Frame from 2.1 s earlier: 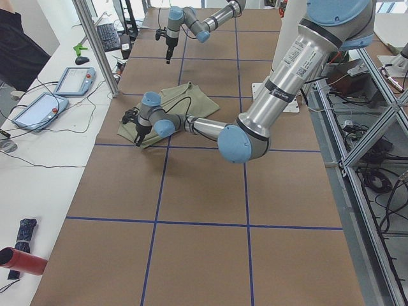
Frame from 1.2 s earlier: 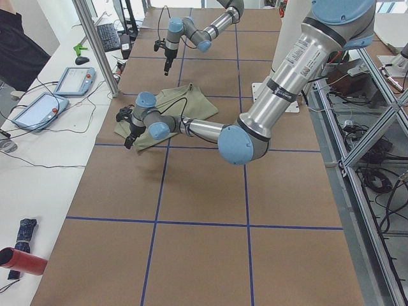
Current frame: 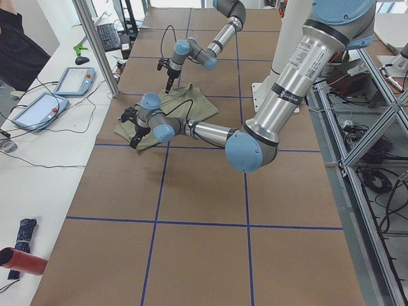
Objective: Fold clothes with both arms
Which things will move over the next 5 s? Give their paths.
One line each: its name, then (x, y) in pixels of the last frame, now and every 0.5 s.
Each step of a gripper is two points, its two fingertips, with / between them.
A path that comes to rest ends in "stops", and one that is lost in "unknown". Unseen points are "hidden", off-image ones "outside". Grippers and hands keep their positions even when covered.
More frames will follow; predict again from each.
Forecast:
olive green shirt: (168, 115) (168, 115) (170, 112) (177, 106) (183, 100) (187, 97) stops
robot's right gripper: (167, 93)/(169, 88) (167, 93)/(169, 88) (168, 91)/(168, 91) (175, 85)/(175, 84) (195, 75)/(195, 74) (208, 71)/(208, 71) (208, 74)/(209, 68) (210, 79)/(209, 69) (218, 81)/(215, 71) (223, 82)/(220, 75) (225, 83)/(222, 76)

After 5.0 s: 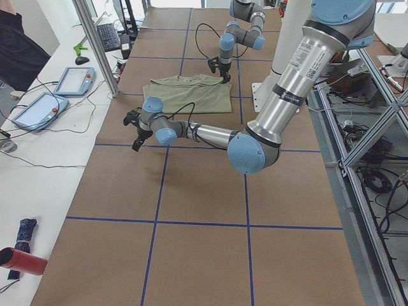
robot's left gripper: (137, 150)/(146, 139) (137, 150)/(146, 139) (137, 150)/(146, 139) (137, 150)/(146, 139) (137, 150)/(146, 139) (137, 150)/(146, 139) (137, 150)/(146, 139) (137, 150)/(146, 139) (138, 150)/(147, 139) (139, 148)/(148, 136) (150, 132)/(156, 119)
robot's right gripper: (225, 83)/(222, 76) (223, 80)/(223, 79) (225, 73)/(225, 72) (233, 77)/(232, 74) (224, 77)/(222, 68) (201, 73)/(199, 63) (192, 80)/(190, 70) (192, 81)/(191, 71) (191, 75)/(189, 65) (188, 67)/(185, 57) (184, 70)/(183, 62)

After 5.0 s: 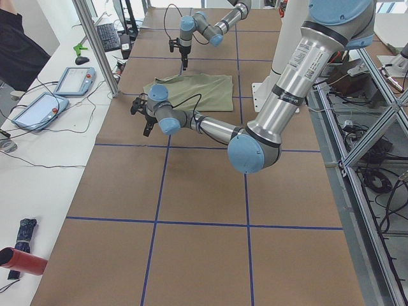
robot's left gripper: (148, 134)/(154, 121) (174, 116)/(177, 101) (178, 114)/(181, 99) (178, 114)/(181, 99) (178, 114)/(181, 99) (179, 113)/(182, 98) (193, 108)/(194, 94) (221, 107)/(220, 92) (236, 109)/(233, 96) (236, 109)/(233, 98) (231, 108)/(229, 97)
robot's right gripper: (184, 70)/(183, 61) (182, 74)/(183, 66) (176, 80)/(175, 71) (175, 81)/(174, 71) (174, 75)/(172, 65) (174, 69)/(171, 60) (189, 67)/(188, 60) (214, 69)/(215, 65) (224, 71)/(226, 67) stops

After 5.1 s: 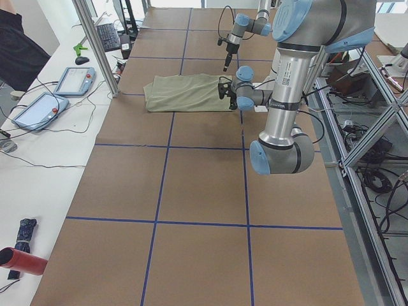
robot's left gripper: (230, 108)/(228, 97) (229, 112)/(227, 101) (229, 112)/(228, 102) (229, 111)/(228, 104) (229, 110)/(228, 104) (229, 106)/(229, 106) (229, 104)/(229, 103) stops
robot's right gripper: (224, 71)/(226, 67) (224, 71)/(226, 67) (224, 71)/(226, 67) (224, 71)/(226, 67) (224, 71)/(226, 67) (224, 72)/(226, 68) (222, 74)/(229, 71) (225, 80)/(233, 76) (225, 82)/(233, 78) stops

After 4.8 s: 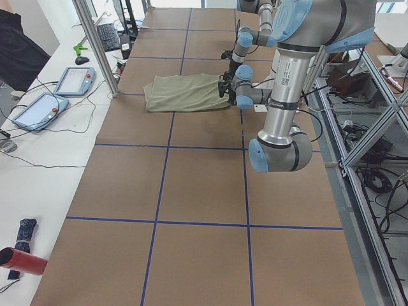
robot's left gripper: (229, 102)/(229, 102) (229, 102)/(229, 102) (229, 102)/(229, 101) (233, 95)/(233, 95) (242, 78)/(242, 78) (233, 79)/(233, 79) (209, 94)/(209, 93) (199, 96)/(199, 96) (192, 99)/(192, 99) (183, 102)/(183, 101) (182, 102)/(183, 98)
robot's right gripper: (225, 84)/(232, 81) (226, 85)/(231, 82) (228, 84)/(228, 84) (226, 79)/(227, 79) (232, 60)/(233, 60) (229, 59)/(230, 58) (210, 67)/(210, 67) (197, 71)/(197, 71) (186, 77)/(186, 77) (181, 79)/(182, 79) (180, 82)/(182, 81)

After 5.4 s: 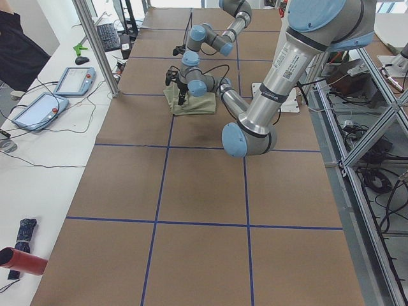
robot's left gripper: (180, 104)/(182, 95) (176, 105)/(180, 93) (177, 106)/(180, 94) (177, 106)/(180, 94) (177, 106)/(180, 94) (187, 108)/(189, 96) (190, 111)/(192, 100) (182, 118)/(183, 107) (160, 125)/(162, 114) (156, 122)/(158, 111) (163, 118)/(165, 106)
robot's right gripper: (181, 83)/(186, 79) (191, 88)/(194, 81) (188, 93)/(189, 84) (176, 86)/(178, 76) (160, 75)/(163, 65) (156, 68)/(159, 59) (157, 67)/(159, 59) (158, 67)/(160, 58) (158, 67)/(160, 58) (159, 67)/(161, 59) (161, 61)/(163, 53)

